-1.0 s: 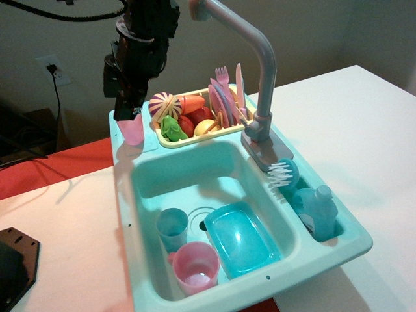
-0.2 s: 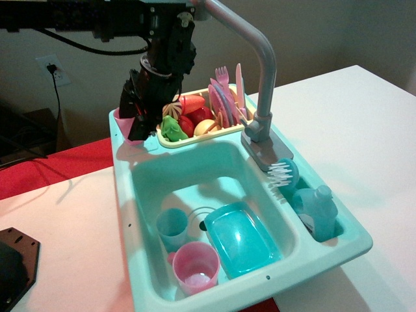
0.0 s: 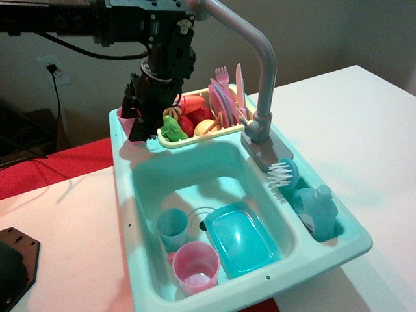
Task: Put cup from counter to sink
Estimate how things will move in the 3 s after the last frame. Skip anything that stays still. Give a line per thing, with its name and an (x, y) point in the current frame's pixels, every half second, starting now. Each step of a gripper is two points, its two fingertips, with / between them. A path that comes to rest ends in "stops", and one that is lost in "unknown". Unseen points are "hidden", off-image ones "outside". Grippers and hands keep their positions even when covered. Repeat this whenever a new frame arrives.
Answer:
pink plastic tumbler: (133, 125) (144, 123) (155, 121) (181, 141) (211, 167) (191, 164) (163, 186)
black robot gripper: (134, 140)/(127, 118) (144, 138)/(140, 118) (155, 136)/(154, 119) (181, 157)/(182, 140) (214, 183)/(216, 164) (191, 179)/(191, 162) (165, 172)/(161, 161)

